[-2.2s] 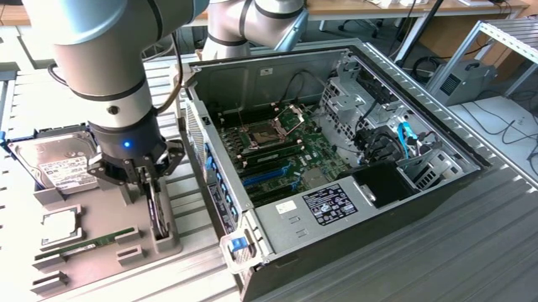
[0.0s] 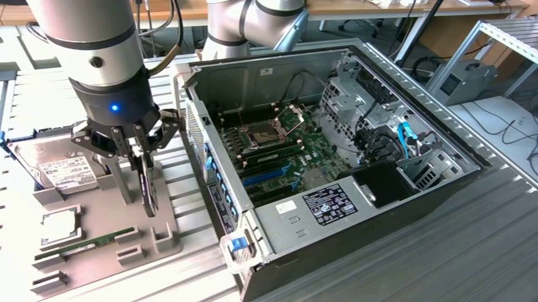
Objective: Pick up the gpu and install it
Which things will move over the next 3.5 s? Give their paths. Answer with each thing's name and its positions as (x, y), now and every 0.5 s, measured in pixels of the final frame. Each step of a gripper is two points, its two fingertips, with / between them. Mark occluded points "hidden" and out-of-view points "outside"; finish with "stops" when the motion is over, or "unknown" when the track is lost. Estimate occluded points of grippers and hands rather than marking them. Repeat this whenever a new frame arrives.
graphics card: (146, 183) (146, 183) (146, 182) (145, 180) (144, 176) (143, 171) (142, 166) (141, 164)
gripper: (150, 163)/(138, 166) (150, 163)/(138, 166) (150, 163)/(138, 165) (149, 161)/(137, 163) (148, 157)/(136, 159) (147, 153)/(135, 155) (145, 147)/(133, 149) (144, 141)/(131, 143)

